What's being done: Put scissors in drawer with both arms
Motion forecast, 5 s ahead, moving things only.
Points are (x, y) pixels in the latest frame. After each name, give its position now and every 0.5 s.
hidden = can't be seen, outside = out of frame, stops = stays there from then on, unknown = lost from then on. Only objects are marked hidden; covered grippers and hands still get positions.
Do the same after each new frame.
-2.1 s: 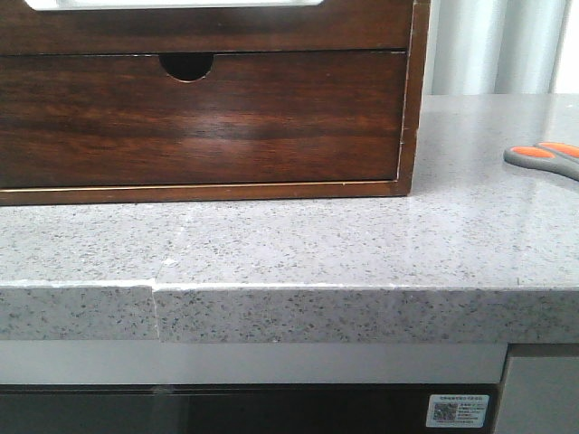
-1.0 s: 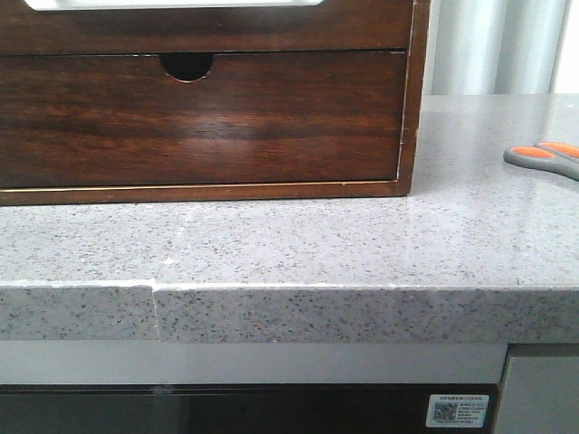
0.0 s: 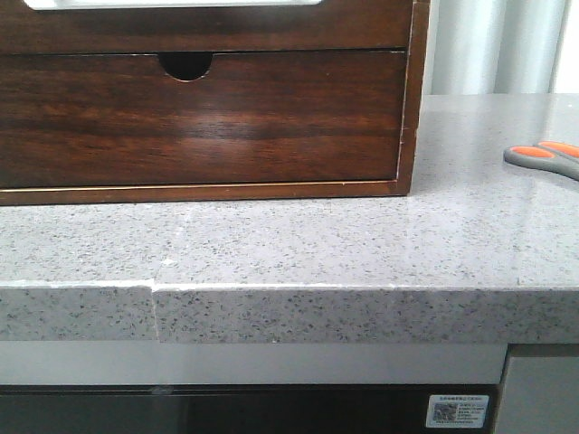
wooden drawer with white handle: (204, 24) (204, 24) (204, 24) (204, 24) (204, 24) (204, 24) (204, 24) (205, 24) (207, 24) (212, 26) (221, 31)

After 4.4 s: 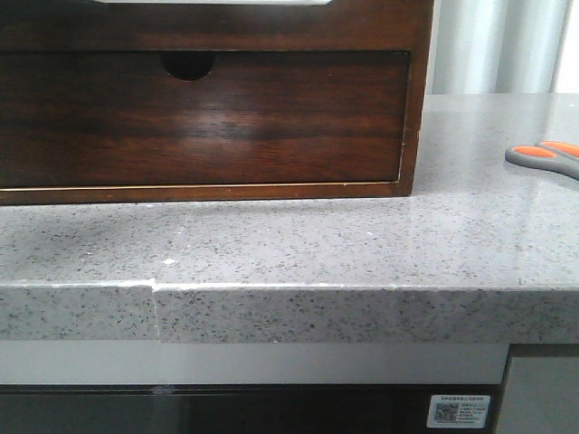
wooden drawer with white handle: (210, 24) (219, 30) (228, 36) (237, 42) stops

